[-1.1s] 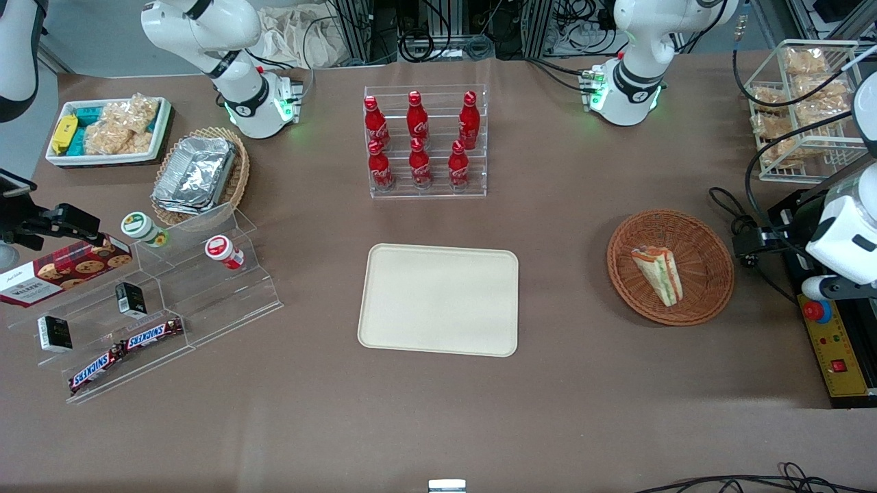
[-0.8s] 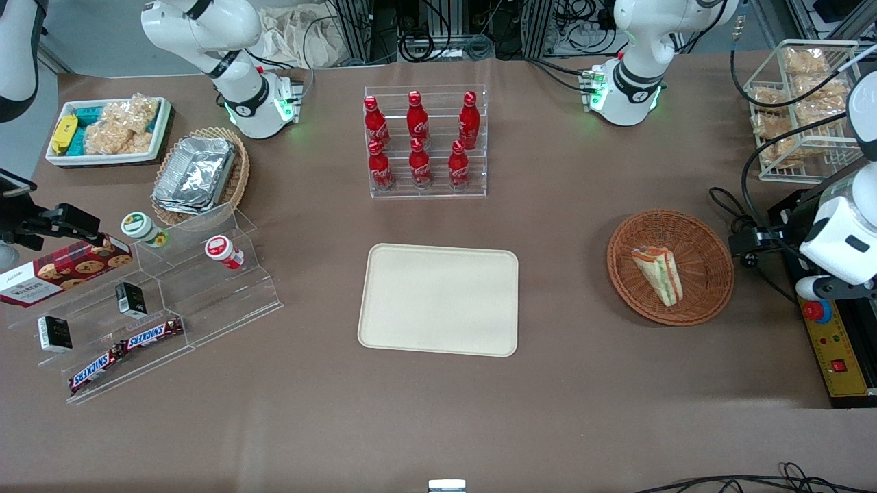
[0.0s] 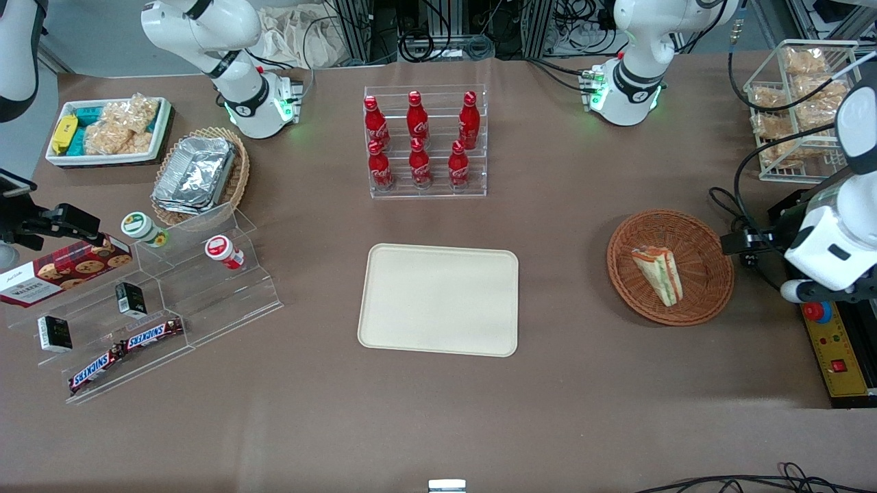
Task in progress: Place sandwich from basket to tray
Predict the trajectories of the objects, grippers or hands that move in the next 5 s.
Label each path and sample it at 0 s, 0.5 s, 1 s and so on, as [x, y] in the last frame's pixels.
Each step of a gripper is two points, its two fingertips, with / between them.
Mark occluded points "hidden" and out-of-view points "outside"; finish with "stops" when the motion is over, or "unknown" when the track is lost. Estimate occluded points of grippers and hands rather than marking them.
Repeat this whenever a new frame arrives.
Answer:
gripper: [725, 254]/[779, 249] [700, 253]/[749, 249] [671, 263]/[712, 255] [658, 274]/[696, 263] [649, 282]/[683, 268] [649, 276]/[669, 268] [665, 267]/[673, 264] [712, 260]/[721, 258] [605, 276]/[613, 275] [529, 286]/[536, 286] [492, 298]/[498, 298]

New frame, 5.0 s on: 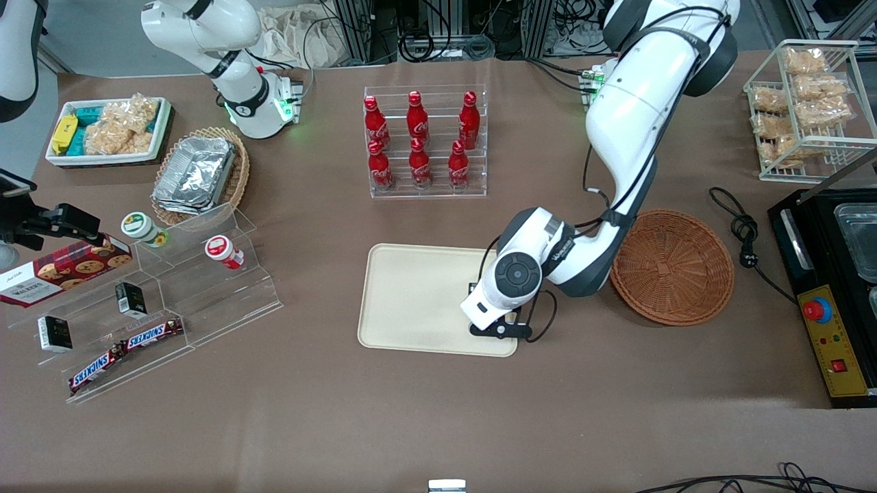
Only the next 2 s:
gripper: [491, 298]/[498, 298] [487, 298]/[508, 298] [554, 280]/[598, 278] [669, 257]/[724, 257] [743, 238]/[805, 243]

